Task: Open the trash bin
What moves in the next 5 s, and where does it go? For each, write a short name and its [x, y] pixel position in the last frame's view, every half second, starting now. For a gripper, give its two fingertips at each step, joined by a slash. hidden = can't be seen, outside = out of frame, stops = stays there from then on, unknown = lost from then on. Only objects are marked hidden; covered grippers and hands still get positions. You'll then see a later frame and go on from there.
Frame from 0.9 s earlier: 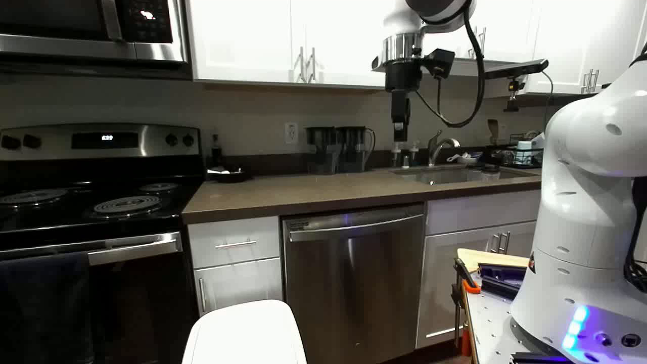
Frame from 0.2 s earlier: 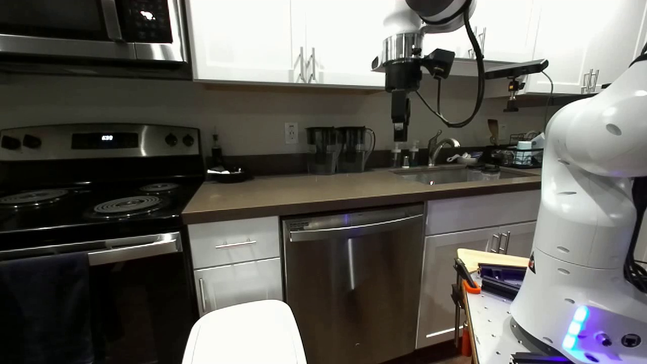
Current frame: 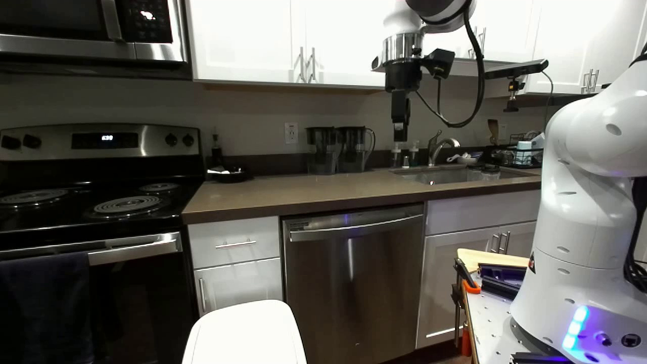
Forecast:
gripper: [403, 142]/[399, 142] [387, 149]/[384, 152] [340, 170]/[335, 176] [289, 198]/[280, 208] [263, 220]/[252, 234] [263, 245]/[252, 261] [247, 295]/[236, 316] [230, 333]/[224, 345] outside outside outside

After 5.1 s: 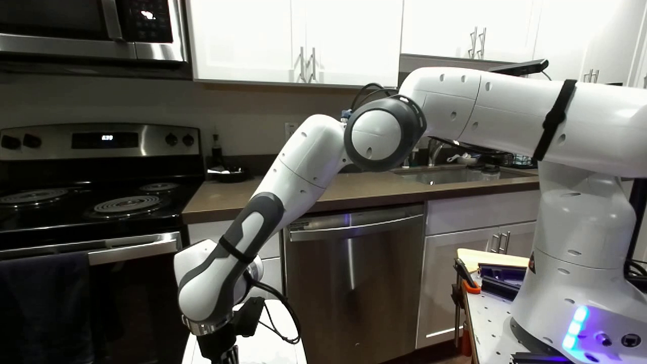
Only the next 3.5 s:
white trash bin lid: [245, 342] [244, 343] [244, 344] [242, 318] [240, 288] stops
gripper: outside outside outside outside [219, 352]/[218, 352] [229, 301]/[227, 307] [248, 275]/[241, 295] [266, 256]/[257, 283]

